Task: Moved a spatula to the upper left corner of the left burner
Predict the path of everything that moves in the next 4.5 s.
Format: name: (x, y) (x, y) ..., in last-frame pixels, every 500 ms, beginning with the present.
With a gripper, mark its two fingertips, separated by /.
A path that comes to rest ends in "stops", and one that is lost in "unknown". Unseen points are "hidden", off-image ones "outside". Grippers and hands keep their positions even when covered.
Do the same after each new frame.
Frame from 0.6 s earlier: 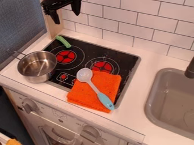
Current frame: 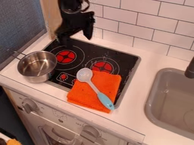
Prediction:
white spoon with blue handle: (95, 89) (95, 89) (95, 89) (94, 87) (92, 83) (91, 70) (91, 52) (89, 39) (84, 42) (84, 44)
black robot gripper: (67, 47)/(89, 39) (74, 64)/(94, 55) (81, 82)/(99, 70) (83, 82)/(95, 74) (83, 78)/(89, 74) (83, 66)/(88, 62) (82, 50)/(87, 46) (80, 38)/(85, 34) (73, 43)/(80, 37) (69, 46)/(80, 37)

